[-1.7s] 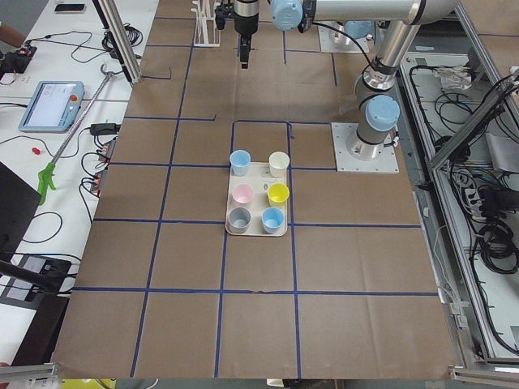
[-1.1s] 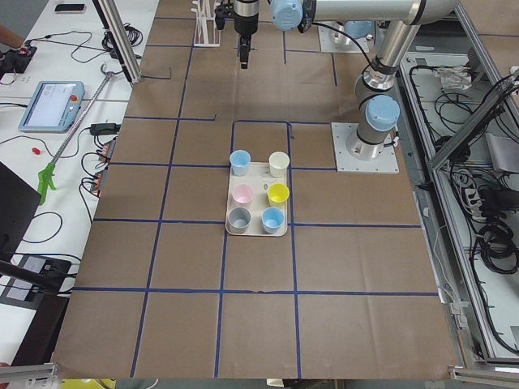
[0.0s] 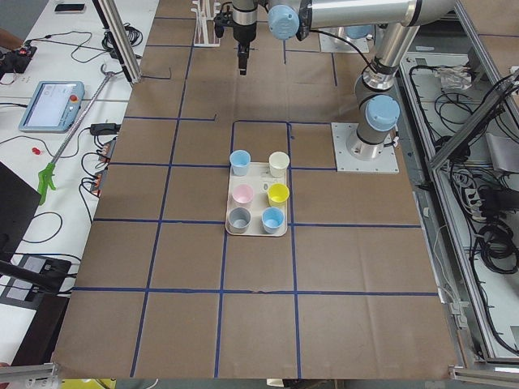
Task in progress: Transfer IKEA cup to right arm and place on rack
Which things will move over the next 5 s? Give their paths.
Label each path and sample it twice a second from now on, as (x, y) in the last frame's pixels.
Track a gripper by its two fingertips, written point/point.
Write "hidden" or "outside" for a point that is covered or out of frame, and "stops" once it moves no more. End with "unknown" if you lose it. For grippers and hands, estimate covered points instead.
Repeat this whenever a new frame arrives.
light blue cup: (240, 163) (240, 163) (240, 163) (240, 163) (240, 163) (240, 163) (240, 163) (240, 163) (239, 159) (235, 143) (231, 126)
robot's left gripper: (243, 75)/(245, 59) (244, 84)/(246, 68) (241, 112)/(244, 94) (237, 131)/(240, 112) (232, 149)/(235, 131) (236, 159)/(238, 141) (242, 163)/(244, 145) (243, 164)/(244, 146) (242, 159)/(242, 153) (238, 147)/(238, 147) (236, 116)/(236, 115)
robot's right gripper: outside (260, 1)/outside (258, 0)/outside (257, 2)/outside (252, 7)/outside (247, 6)/(247, 2) (241, 7)/(246, 6) (238, 7)/(246, 10) (238, 13)/(246, 19) (237, 13)/(247, 21) (234, 13)/(245, 23)

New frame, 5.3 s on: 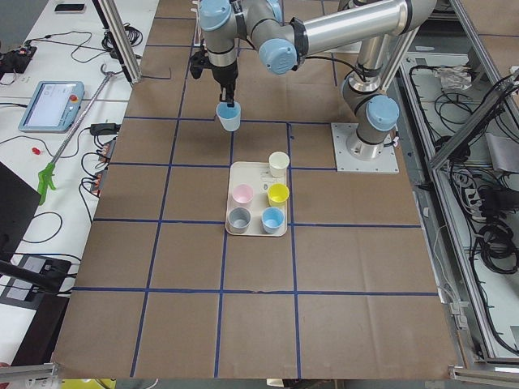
light blue cup: (229, 116) (212, 90) (195, 65) (200, 52) (207, 45) (214, 38) stops
robot's left gripper: (232, 107)/(232, 106) (212, 85)/(212, 85) (200, 60)/(201, 59) (207, 48)/(207, 47) (212, 40)/(213, 40) (223, 32)/(223, 32) stops
robot's right gripper: (231, 7)/(243, 20) (225, 1)/(235, 17) (222, 5)/(232, 21) (222, 4)/(232, 20) (222, 4)/(232, 20) (221, 6)/(231, 23) (218, 12)/(231, 28) (217, 11)/(229, 28) (217, 16)/(229, 33) (215, 18)/(228, 35) (211, 23)/(224, 39)

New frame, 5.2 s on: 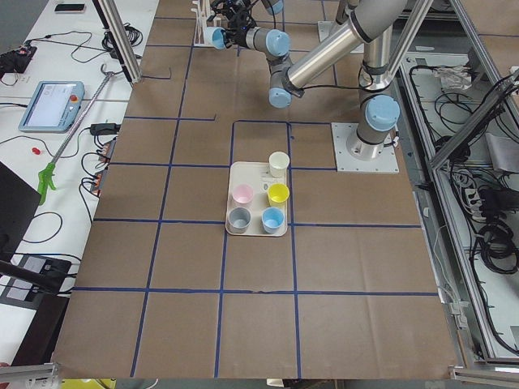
light blue cup: (215, 37) (215, 37) (215, 37) (215, 37) (216, 36) (216, 37) (217, 37) (218, 37) (211, 28) (203, 17) (194, 5)
robot's left gripper: (223, 32)/(223, 32) (223, 32)/(223, 32) (223, 32)/(223, 32) (223, 33)/(223, 32) (223, 32)/(224, 32) (223, 32)/(224, 31) (222, 33)/(225, 30) (218, 37)/(231, 24) (214, 44)/(227, 28) (217, 53)/(227, 34) (220, 67)/(224, 45)
robot's right gripper: (210, 23)/(223, 40) (207, 27)/(220, 43) (207, 30)/(220, 45) (206, 31)/(220, 47) (207, 32)/(220, 47) (207, 34)/(220, 48) (208, 36)/(218, 47) (208, 36)/(217, 47) (205, 32)/(214, 43) (193, 16)/(202, 29) outside/(191, 9)

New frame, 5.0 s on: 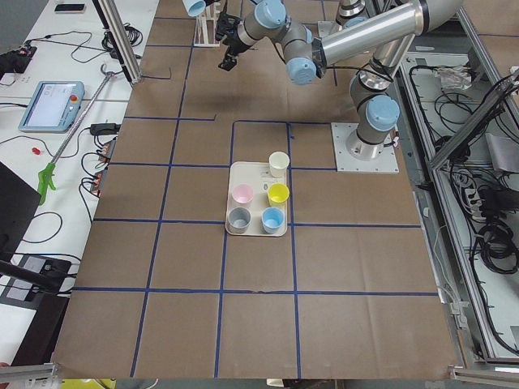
light blue cup: (194, 5) hidden hidden hidden hidden (190, 5) (192, 10) (193, 14) stops
robot's left gripper: (221, 67)/(224, 46) (234, 73)/(234, 54) (241, 68)/(242, 52) (242, 70)/(244, 55) (247, 90)/(248, 73) (269, 124)/(270, 105) (288, 144)/(287, 123) (284, 151)/(283, 131) (280, 157)/(280, 138) (280, 161)/(280, 142) (282, 163)/(282, 145)
robot's right gripper: outside/(191, 8) outside outside outside (185, 0)/outside (186, 4)/outside (186, 6)/outside (187, 7)/outside (187, 7)/outside outside outside

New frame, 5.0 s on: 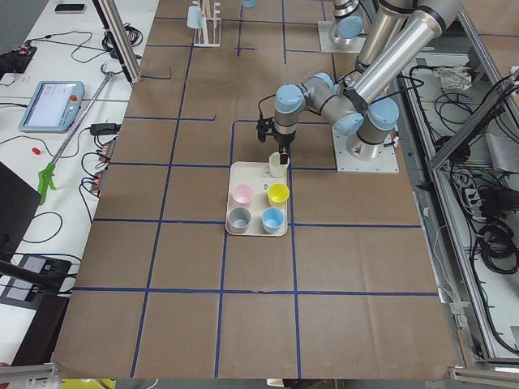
cream cup: (279, 164) (279, 164) (279, 165) (267, 149) (250, 127) (234, 104) (218, 85) (202, 67) (197, 57) (200, 53) (201, 44)
robot's left gripper: (282, 163)/(282, 145) (282, 164)/(281, 147) (281, 159)/(281, 155) (273, 151)/(273, 151) (259, 117)/(259, 117) (239, 94)/(239, 94) (215, 77)/(216, 77) (202, 59)/(202, 59) (209, 51)/(209, 50) (210, 50)/(210, 50) (211, 39)/(211, 39)
robot's right gripper: outside outside outside outside outside/(193, 5) (192, 1)/(199, 16) (194, 6)/(204, 24) (196, 10)/(206, 28) (198, 14)/(208, 31) (199, 15)/(209, 32) (200, 18)/(210, 34)

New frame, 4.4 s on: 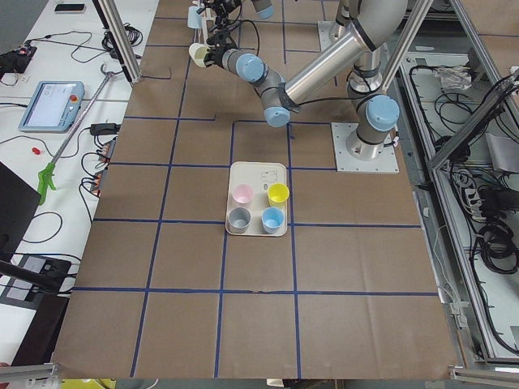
cream cup: (200, 54) (201, 45) (201, 41) stops
robot's left gripper: (209, 51)/(210, 51) (211, 40)/(211, 40) (210, 37)/(211, 37) stops
robot's right gripper: (199, 15)/(209, 32) (200, 17)/(210, 34) (202, 21)/(211, 37) (201, 22)/(212, 40) (199, 22)/(211, 40) (195, 26)/(207, 44) (195, 29)/(207, 47) stops

